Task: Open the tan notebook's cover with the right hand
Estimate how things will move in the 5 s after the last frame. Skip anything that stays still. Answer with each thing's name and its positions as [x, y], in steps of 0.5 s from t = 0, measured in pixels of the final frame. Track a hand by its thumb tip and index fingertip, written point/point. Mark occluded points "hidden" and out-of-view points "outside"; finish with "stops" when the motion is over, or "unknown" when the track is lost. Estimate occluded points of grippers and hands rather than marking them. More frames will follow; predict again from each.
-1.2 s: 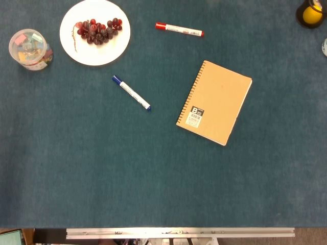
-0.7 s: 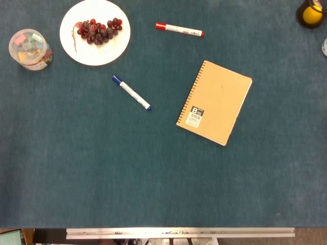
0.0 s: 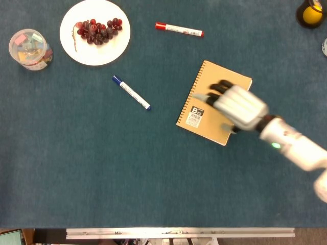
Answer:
tan spiral notebook: [215, 103] [215, 103] [223, 103] [235, 105] [235, 105] [235, 105] [235, 105] [235, 105] [232, 104] [228, 102] [228, 101]
five-fingered robot hand: [222, 126]/[193, 95] [197, 125]/[167, 96] [204, 128]/[174, 100] [227, 129]/[202, 106] [249, 126]/[232, 110] [262, 127]/[247, 113] [260, 128]/[246, 114] [256, 125]/[244, 112] [254, 123]/[242, 111] [250, 120]/[239, 110] [249, 118]/[238, 109]

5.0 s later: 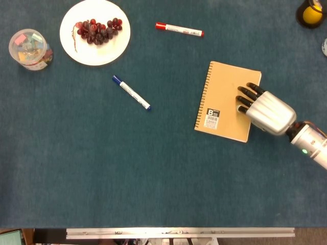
tan spiral notebook: [228, 101] [226, 100] [225, 99] [221, 97] [217, 95] [219, 94] [237, 96] [257, 100] [244, 104] [240, 107] [239, 108]
five-fingered robot hand: [249, 118]/[238, 109] [248, 117]/[235, 107] [246, 115]/[232, 105] [242, 112]/[229, 103] [238, 108]/[227, 101] [240, 104]/[231, 97] [252, 100]/[244, 93] [254, 100]/[247, 95] [209, 110]/[199, 108] [201, 115]/[178, 103] [234, 103]/[207, 80]

